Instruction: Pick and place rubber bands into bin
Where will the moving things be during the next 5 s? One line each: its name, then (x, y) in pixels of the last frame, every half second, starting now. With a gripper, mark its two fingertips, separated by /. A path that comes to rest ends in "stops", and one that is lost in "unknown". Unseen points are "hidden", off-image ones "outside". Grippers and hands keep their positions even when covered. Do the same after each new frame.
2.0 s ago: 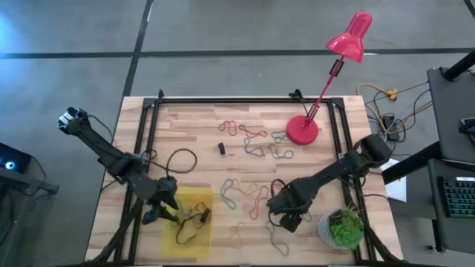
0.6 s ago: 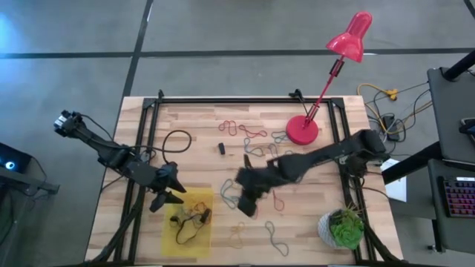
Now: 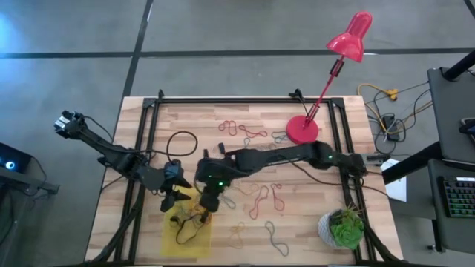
robot's left gripper: (192, 188)/(191, 198) (191, 193)/(190, 202) (189, 192)/(187, 201) (187, 193)/(185, 202) (187, 194)/(185, 203) (187, 194)/(185, 203) (186, 194)/(184, 203) (186, 194)/(184, 203) (186, 194)/(184, 203) (179, 192)/(176, 201) (179, 181)/(177, 191)
robot's right gripper: (202, 197)/(202, 197) (196, 201)/(196, 201) (202, 211)/(205, 205) (259, 223)/(258, 213) (272, 236)/(272, 225) (270, 227)/(270, 217) (269, 222)/(269, 221) (259, 221)/(259, 221) (246, 202)/(246, 202) (202, 206)/(202, 206) (197, 214)/(199, 212)

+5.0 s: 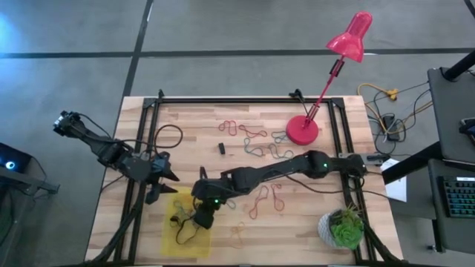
small black band: (221, 148) (221, 148) (221, 148) (221, 148) (221, 148) (221, 148) (198, 177) (189, 201) (187, 211) stops
robot's left gripper: (179, 181)/(177, 191) (189, 173)/(187, 183) (214, 152)/(214, 160) (227, 146)/(222, 153) (225, 143)/(220, 150) (220, 145)/(220, 145) (201, 171)/(201, 171) (186, 210)/(186, 210) (187, 204)/(185, 212) (192, 186)/(186, 201) (192, 180)/(186, 195)
robot's right gripper: (197, 214)/(199, 212) (229, 198)/(233, 188) (254, 187)/(260, 179) (274, 196)/(279, 187) (284, 190)/(290, 181) (283, 189)/(289, 181) (281, 191)/(287, 182) (278, 194)/(284, 185) (276, 204)/(283, 198) (271, 198)/(278, 192) (271, 197)/(277, 192)

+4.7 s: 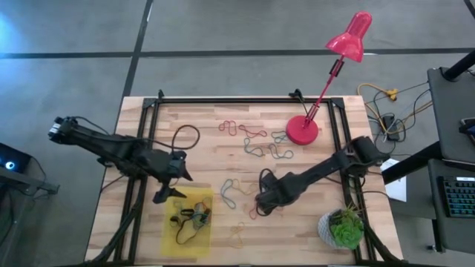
red rubber band: (278, 197) hidden hidden hidden hidden (189, 226) stops
robot's left gripper: (192, 181)/(187, 196) (192, 181)/(186, 196) (188, 179)/(182, 194) (181, 181)/(177, 195) (178, 182)/(172, 196) (179, 183)/(174, 197) (189, 186)/(184, 200) (221, 124)/(225, 134) (218, 114)/(224, 123) (218, 109)/(222, 120) (222, 123)/(228, 131)
robot's right gripper: (270, 196)/(277, 190) (274, 197)/(276, 195) (275, 195)/(275, 195) (220, 195)/(220, 195) (194, 212)/(194, 211) (212, 215)/(214, 208) (254, 200)/(258, 193) (283, 203)/(286, 195) (296, 204)/(300, 198) stops

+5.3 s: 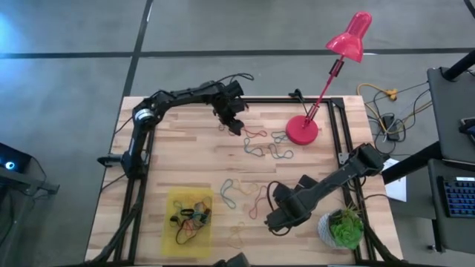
robot's left gripper: (233, 128)/(239, 134) (224, 132)/(228, 138) (219, 140)/(219, 140) (217, 132)/(217, 132) (198, 136)/(198, 136) (201, 130)/(201, 130) (201, 131)/(201, 131) (201, 133)/(201, 133) (200, 137)/(200, 137) stops
robot's right gripper: (294, 201)/(298, 195) (294, 201)/(299, 195) (293, 195)/(295, 192) (267, 177)/(267, 177) (235, 137)/(235, 137) (233, 132)/(233, 132) (235, 132)/(235, 132) (240, 146)/(240, 145) (225, 131)/(225, 130) (231, 134)/(236, 131) (232, 136)/(235, 134)

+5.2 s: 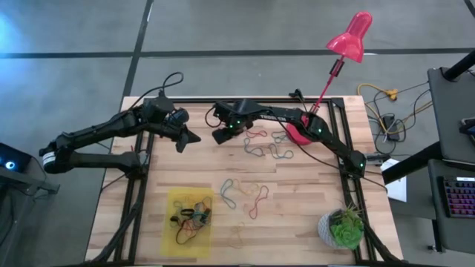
robot's left gripper: (200, 138)/(200, 138) (200, 138)/(200, 138) (200, 138)/(200, 138) (192, 133)/(192, 133) (196, 132)/(196, 132) (206, 119)/(206, 119) (207, 102)/(207, 102) (205, 114)/(205, 114) (223, 117)/(223, 117) (224, 123)/(224, 123) (221, 120)/(221, 120)
robot's right gripper: (227, 138)/(230, 136) (222, 127)/(226, 126) (212, 115)/(212, 115) (238, 120)/(238, 120) (234, 109)/(234, 109) (236, 116)/(236, 116) (224, 119)/(224, 119) (238, 112)/(238, 112) (251, 104)/(251, 104) (258, 103)/(258, 103) (258, 103)/(258, 103)

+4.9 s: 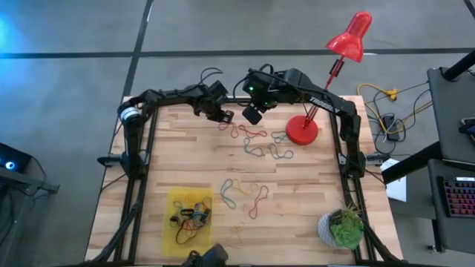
robot's left gripper: (222, 120)/(222, 120) (233, 124)/(233, 124) (222, 124)/(222, 124) (217, 125)/(217, 125) (228, 99)/(228, 99) (230, 93)/(230, 93) (224, 91)/(224, 91) (222, 108)/(222, 108) (227, 119)/(227, 119) (233, 107)/(233, 107) (242, 122)/(242, 122)
robot's right gripper: (258, 104)/(258, 104) (258, 102)/(258, 102) (258, 117)/(258, 117) (262, 124)/(262, 124) (270, 119)/(270, 119) (266, 117)/(266, 117) (242, 120)/(242, 120) (253, 109)/(253, 109) (254, 102)/(254, 102) (256, 105)/(256, 105) (261, 104)/(261, 104)

